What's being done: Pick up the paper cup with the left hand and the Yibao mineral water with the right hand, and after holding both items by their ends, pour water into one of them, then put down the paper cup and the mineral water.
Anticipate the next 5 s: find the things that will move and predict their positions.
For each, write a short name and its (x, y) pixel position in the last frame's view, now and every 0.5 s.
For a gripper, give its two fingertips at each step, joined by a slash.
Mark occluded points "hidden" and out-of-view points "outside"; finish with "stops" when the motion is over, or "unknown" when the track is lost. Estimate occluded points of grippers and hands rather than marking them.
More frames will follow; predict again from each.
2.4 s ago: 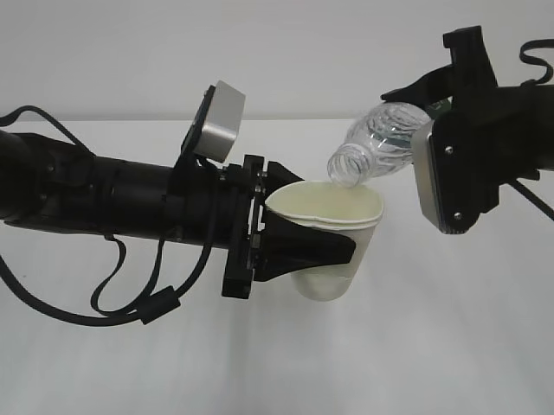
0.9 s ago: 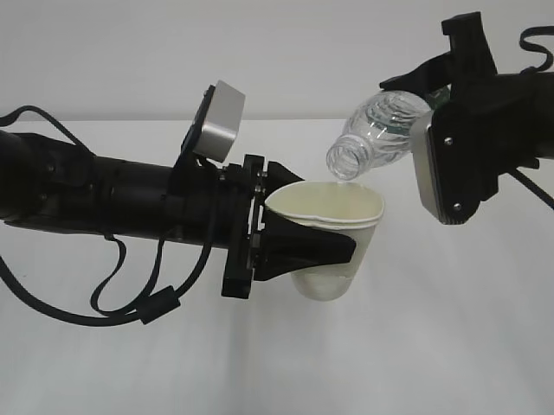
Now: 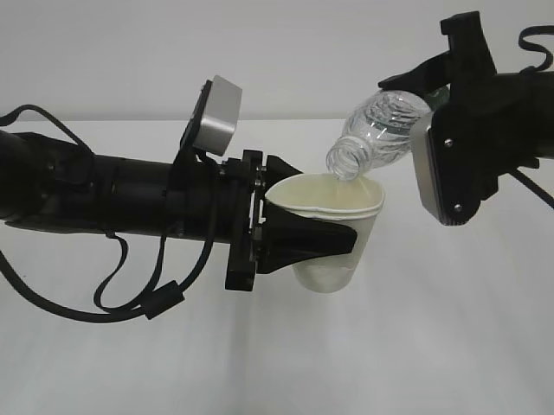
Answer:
white paper cup: (327, 228) (327, 228) (327, 228) (327, 229) (327, 232) (326, 238) stops
robot's left gripper: (347, 208)/(353, 239) (347, 208)/(353, 239) (347, 208)/(353, 239) (347, 208)/(353, 239) (347, 219)/(351, 253) stops

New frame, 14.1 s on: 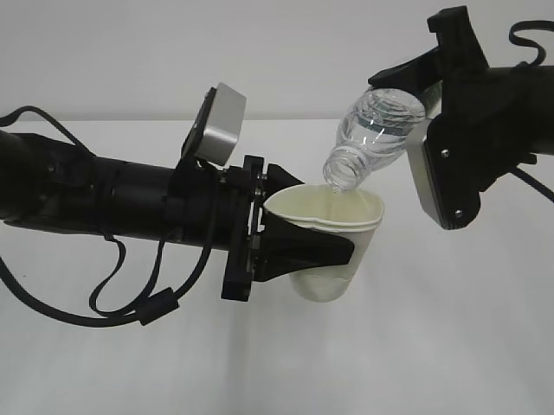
clear water bottle with green label: (389, 121) (388, 120) (387, 120) (386, 119) (386, 119) (386, 119) (386, 119) (386, 119) (385, 112) (385, 108) (385, 107)
robot's right gripper: (389, 124)/(377, 81) (389, 124)/(377, 81) (388, 124)/(376, 80) (386, 122)/(374, 79) (385, 121)/(374, 80) (385, 121)/(374, 80) (385, 121)/(373, 80) (384, 121)/(373, 79) (384, 116)/(373, 74) (383, 109)/(372, 67) (383, 109)/(372, 67)

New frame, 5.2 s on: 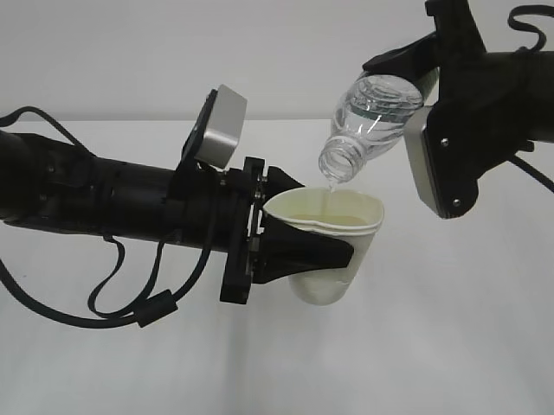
clear water bottle with green label: (385, 107) (385, 107) (385, 107) (384, 104) (383, 101) (382, 99) (380, 96) (379, 92) (378, 87) (379, 81) (380, 74)
robot's right gripper: (383, 109)/(372, 67) (383, 109)/(372, 67) (383, 109)/(372, 67) (384, 106)/(374, 63) (381, 105)/(373, 61) (380, 106)/(374, 60) (378, 106)/(375, 59) (376, 106)/(377, 59) (374, 106)/(378, 58) (372, 106)/(380, 58) (371, 102)/(383, 54)

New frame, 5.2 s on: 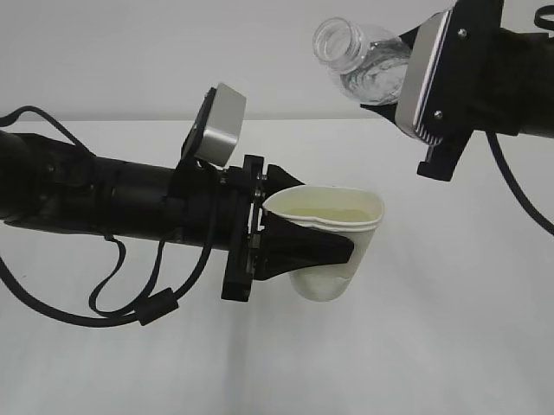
clear water bottle with green label: (381, 71) (382, 65) (385, 59) (388, 52) (390, 48) (392, 46) (394, 45) (395, 44) (397, 44) stops
robot's right gripper: (370, 101)/(383, 54) (369, 101)/(384, 55) (370, 91)/(390, 46) (369, 89)/(392, 47) (368, 88)/(393, 48) (367, 87)/(394, 49) (367, 85)/(394, 51) (366, 83)/(395, 53) (365, 81)/(396, 55) stops

